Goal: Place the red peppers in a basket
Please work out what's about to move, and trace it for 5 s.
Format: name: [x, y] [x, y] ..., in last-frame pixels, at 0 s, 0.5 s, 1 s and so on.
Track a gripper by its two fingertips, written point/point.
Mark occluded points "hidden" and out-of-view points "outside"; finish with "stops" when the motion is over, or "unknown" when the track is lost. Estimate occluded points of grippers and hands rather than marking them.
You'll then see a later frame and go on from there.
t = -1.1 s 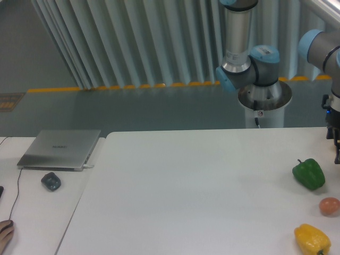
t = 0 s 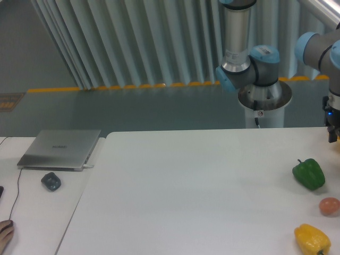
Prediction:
gripper: outside/[333, 142] outside outside outside outside outside outside outside outside outside outside

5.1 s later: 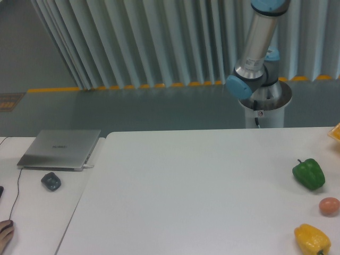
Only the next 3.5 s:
gripper: outside outside outside outside outside outside/[330, 130] [325, 156]/[312, 135] [329, 160]/[320, 138]

